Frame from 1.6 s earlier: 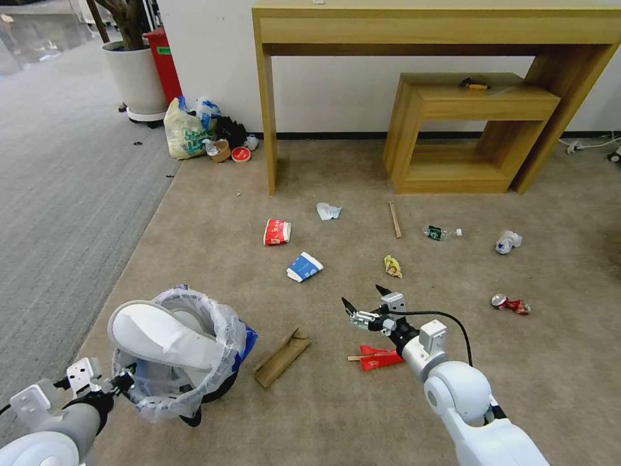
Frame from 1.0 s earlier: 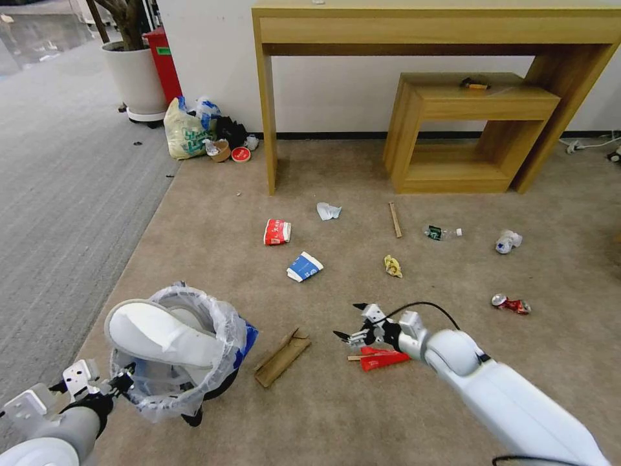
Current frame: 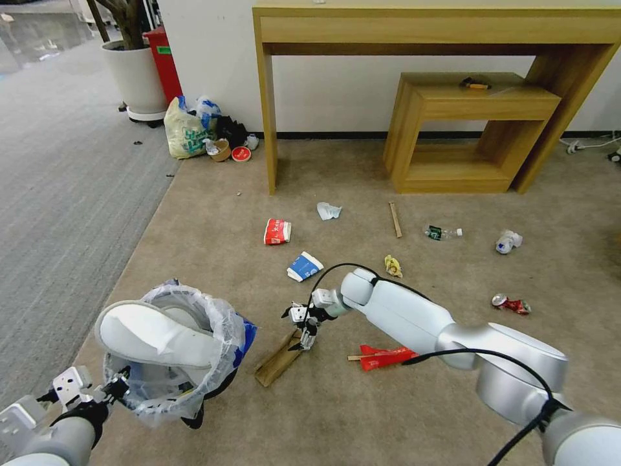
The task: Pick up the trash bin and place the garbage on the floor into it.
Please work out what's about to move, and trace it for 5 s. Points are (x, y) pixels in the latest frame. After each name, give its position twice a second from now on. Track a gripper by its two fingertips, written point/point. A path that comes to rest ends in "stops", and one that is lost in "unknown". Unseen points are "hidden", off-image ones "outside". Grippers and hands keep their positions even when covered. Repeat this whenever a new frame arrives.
trash bin with plastic liner: (178, 353) (177, 353) (177, 353) (177, 353) (177, 353) (183, 353) (192, 353) (201, 353) (205, 349) stops
white slipper: (155, 335) (155, 335) (155, 336) (155, 336) (156, 335) (163, 335) (174, 335) (185, 335) (191, 328) (189, 326) (191, 322)
brown cardboard piece: (282, 358) (282, 358) (282, 358) (283, 357) (283, 355) (256, 339) (209, 313) (163, 287) (137, 322) (162, 333) (178, 347)
robot's left gripper: (130, 370)/(130, 370) (129, 370)/(129, 370) (129, 371)/(129, 371) (129, 370)/(130, 370) (129, 370)/(130, 370) (131, 368)/(131, 368) (134, 368)/(134, 367) (148, 364)/(149, 364) (161, 358)/(161, 358) stops
robot's right gripper: (284, 315)/(289, 348) (285, 323)/(294, 354) (281, 330)/(288, 360) (285, 338)/(287, 356) (284, 346)/(285, 348) (290, 329)/(290, 329) (272, 244)/(272, 244) (200, 227)/(200, 228) (160, 318)/(160, 318) (182, 328)/(181, 330) (199, 309)/(187, 334)

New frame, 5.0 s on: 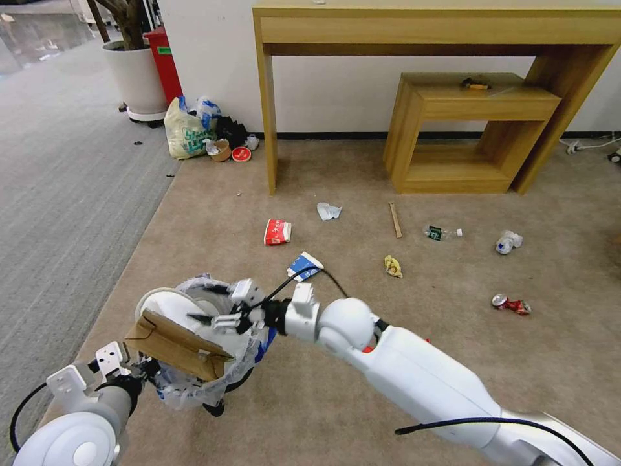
trash bin with plastic liner: (205, 345) (206, 348) (206, 352) (207, 352) (208, 353) (209, 352) (209, 352) (210, 350) (212, 353) (215, 356) (222, 358)
white slipper: (191, 322) (189, 326) (187, 329) (187, 331) (187, 331) (188, 330) (188, 330) (189, 329) (191, 331) (195, 333) (204, 335)
brown cardboard piece: (178, 347) (176, 351) (175, 355) (175, 356) (176, 357) (179, 354) (178, 356) (181, 357) (185, 361) (190, 364) (203, 367)
red wrapper with chopsticks: (385, 357) (385, 357) (385, 357) (385, 357) (385, 357) (384, 355) (382, 355) (403, 346) (377, 298) (335, 259) (227, 256)
robot's left gripper: (158, 354)/(159, 354) (155, 358)/(155, 358) (153, 359)/(154, 359) (154, 364)/(154, 364) (155, 364)/(155, 364) (157, 362)/(157, 362) (157, 361)/(157, 361) (158, 361)/(158, 361) (157, 362)/(158, 362) (162, 364)/(162, 364) (172, 362)/(172, 362)
robot's right gripper: (199, 309)/(187, 334) (295, 275)/(277, 311) (361, 323)/(350, 355) (400, 335)/(391, 364) (404, 338)/(396, 366) (398, 344)/(392, 364) (393, 349)/(390, 360) (401, 347)/(400, 347) (392, 323)/(391, 323) (343, 254)/(343, 254) (240, 255)/(239, 255)

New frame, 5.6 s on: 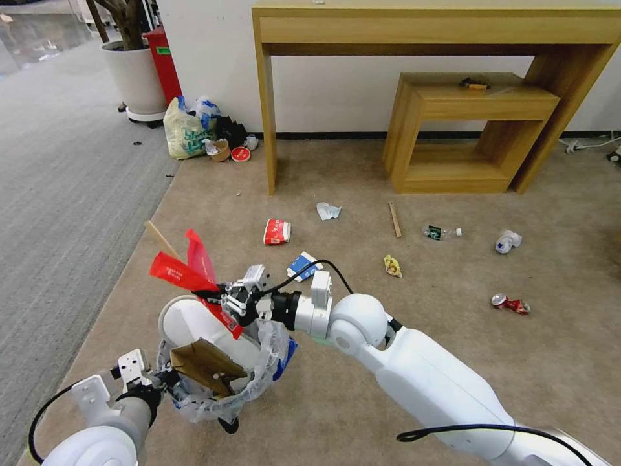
trash bin with plastic liner: (224, 357) (222, 351) (217, 351) (213, 353) (214, 360) (217, 365) (219, 367) (220, 365) (220, 364) (217, 362) (205, 359)
white slipper: (207, 334) (204, 331) (198, 330) (195, 329) (197, 335) (200, 340) (202, 341) (204, 338) (204, 338) (201, 335) (188, 333)
brown cardboard piece: (207, 367) (207, 366) (201, 368) (196, 371) (194, 379) (197, 383) (198, 385) (200, 381) (200, 381) (197, 378) (187, 376)
red wrapper with chopsticks: (197, 282) (224, 335) (219, 330) (216, 333) (218, 344) (221, 349) (223, 350) (224, 347) (224, 348) (221, 344) (208, 341)
crumpled yellow wrapper: (392, 266) (392, 266) (392, 266) (392, 266) (388, 266) (367, 266) (356, 271) (359, 284) (362, 304) (367, 332) (368, 338)
crushed red can: (511, 305) (511, 305) (511, 305) (511, 305) (509, 305) hidden hidden (483, 332) hidden hidden hidden
robot's left gripper: (175, 361)/(175, 361) (174, 358)/(175, 358) (168, 358)/(169, 357) (163, 355)/(163, 355) (164, 359)/(164, 359) (168, 362)/(169, 362) (167, 365)/(167, 365) (170, 359)/(170, 359) (169, 360)/(169, 360) (168, 358)/(168, 358) (164, 359)/(164, 359)
robot's right gripper: (198, 290)/(197, 291) (212, 292)/(200, 311) (276, 249)/(247, 280) (382, 244)/(347, 257) (440, 268)/(399, 276) (459, 275)/(415, 283) (451, 272)/(407, 280) (445, 273)/(403, 282) (438, 277)/(397, 286) (435, 280)/(395, 288) (436, 300)/(402, 304)

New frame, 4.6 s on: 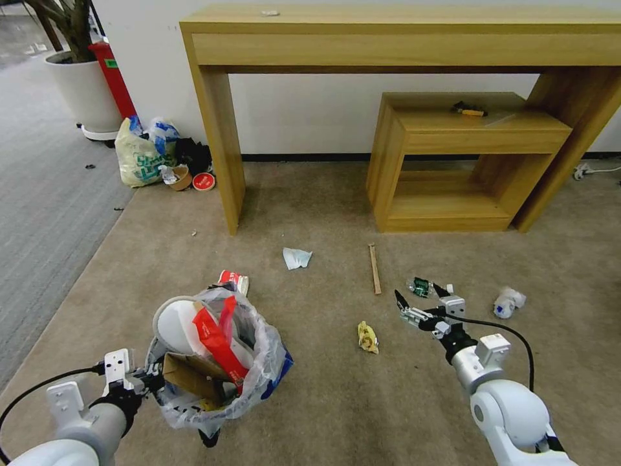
trash bin with plastic liner: (216, 362) (202, 358) (187, 355) (179, 352) (181, 351) (184, 350) (190, 352) (199, 356) (204, 354) (205, 350) (204, 348)
white slipper: (200, 335) (185, 333) (171, 331) (163, 330) (165, 329) (168, 328) (175, 329) (184, 331) (188, 330) (188, 325) (187, 324)
brown cardboard piece: (197, 378) (184, 376) (172, 374) (165, 372) (167, 371) (170, 370) (175, 371) (183, 373) (187, 373) (188, 370) (187, 368)
red wrapper with chopsticks: (220, 344) (205, 340) (190, 336) (182, 334) (184, 333) (186, 332) (192, 335) (201, 339) (206, 338) (206, 333) (205, 330)
crumpled yellow wrapper: (368, 338) (368, 338) (368, 338) (368, 338) (369, 339) (369, 340) (369, 311) (352, 264) (246, 289) (202, 330) (205, 362)
robot's left gripper: (167, 358)/(167, 358) (161, 360)/(161, 360) (132, 353)/(132, 353) (129, 354)/(129, 354) (132, 352)/(133, 352) (135, 351)/(135, 351) (138, 351)/(138, 351) (148, 353)/(148, 353) (155, 351)/(155, 351) (154, 348)/(155, 348) (155, 343)/(155, 343)
robot's right gripper: (435, 282)/(395, 290) (428, 309)/(396, 313) (402, 323)/(375, 327) (380, 326)/(355, 329) (372, 328)/(353, 331) (366, 332)/(359, 333) (367, 325)/(367, 325) (361, 265)/(361, 265) (240, 279)/(240, 280) (198, 333)/(197, 335) (221, 320)/(202, 342)

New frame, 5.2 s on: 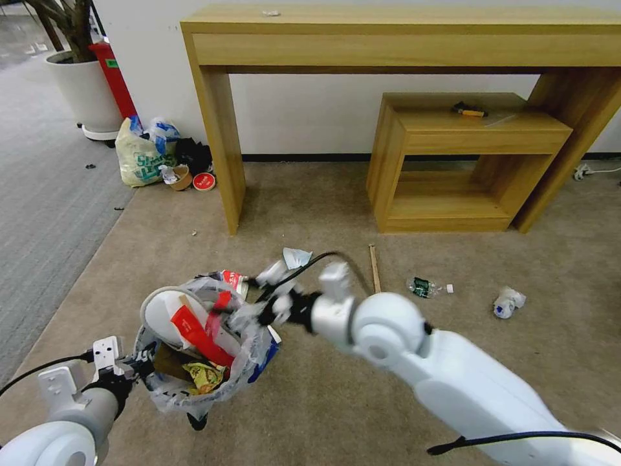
trash bin with plastic liner: (204, 348) (204, 349) (206, 352) (208, 358) (211, 362) (212, 365) (212, 366) (211, 365) (213, 363) (225, 362) (236, 361)
white slipper: (187, 324) (187, 325) (190, 328) (192, 334) (193, 338) (194, 340) (195, 342) (195, 342) (196, 339) (208, 337) (220, 335)
brown cardboard piece: (187, 368) (187, 369) (189, 371) (190, 376) (191, 381) (192, 383) (193, 385) (192, 385) (194, 381) (205, 377) (215, 373)
red wrapper with chopsticks: (205, 330) (204, 332) (206, 334) (208, 340) (210, 345) (211, 347) (211, 349) (210, 349) (212, 346) (224, 344) (236, 342)
crumpled yellow wrapper: (204, 377) (204, 377) (205, 381) (207, 388) (208, 393) (209, 395) (210, 396) (209, 395) (211, 392) (221, 389) (231, 387)
crushed red can: hidden hidden (509, 396) (485, 395) (465, 394) (459, 394) (459, 394) (459, 394) (445, 384) (382, 349) (320, 314)
robot's left gripper: (154, 344)/(155, 344) (154, 346)/(154, 346) (156, 349)/(156, 349) (157, 355)/(158, 355) (160, 359)/(160, 359) (161, 362)/(161, 362) (161, 363)/(161, 363) (161, 364)/(161, 364) (160, 361)/(160, 361) (163, 358)/(163, 358) (179, 349)/(179, 349)
robot's right gripper: (232, 294)/(205, 321) (365, 245)/(331, 264) (435, 268)/(398, 282) (444, 274)/(407, 288) (472, 293)/(436, 311) (501, 358)/(474, 380) (497, 391)/(470, 408) (481, 390)/(463, 401) (474, 391)/(460, 399) (469, 337)/(454, 346) (384, 248)/(370, 261)

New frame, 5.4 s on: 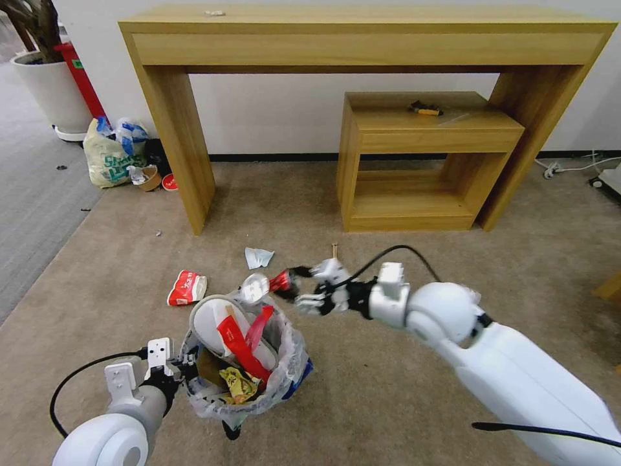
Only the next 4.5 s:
trash bin with plastic liner: (245, 360) (243, 357) (240, 353) (224, 350) (219, 351) (220, 353) (219, 354) (218, 352) (216, 355) (214, 357)
white slipper: (230, 333) (228, 331) (225, 328) (208, 328) (202, 328) (202, 331) (201, 332) (201, 330) (199, 333) (197, 336)
brown cardboard piece: (223, 370) (221, 368) (219, 366) (203, 365) (199, 365) (200, 368) (198, 369) (199, 367) (197, 370) (194, 373)
red wrapper with chopsticks: (245, 341) (243, 339) (240, 338) (223, 336) (218, 336) (219, 338) (218, 339) (217, 338) (215, 340) (213, 342)
crumpled yellow wrapper: (239, 384) (235, 380) (231, 376) (215, 374) (211, 374) (212, 377) (212, 379) (212, 376) (210, 378) (208, 381)
crushed red can: (271, 286) (262, 326) (253, 365) (237, 368) (233, 368) (234, 371) (233, 372) (234, 370) (232, 372) (230, 375)
robot's left gripper: (196, 350)/(196, 350) (195, 347)/(195, 347) (194, 345)/(194, 345) (173, 344)/(173, 344) (172, 344)/(172, 344) (171, 347)/(171, 347) (170, 349)/(170, 349) (170, 348)/(170, 348) (168, 349)/(168, 349) (165, 352)/(165, 352)
robot's right gripper: (292, 271)/(280, 291) (264, 311)/(254, 337) (277, 288)/(256, 329) (361, 241)/(327, 258) (394, 252)/(358, 264) (390, 259)/(355, 271) (385, 264)/(350, 277) (382, 271)/(347, 283) (383, 299)/(354, 302) (366, 322)/(339, 322)

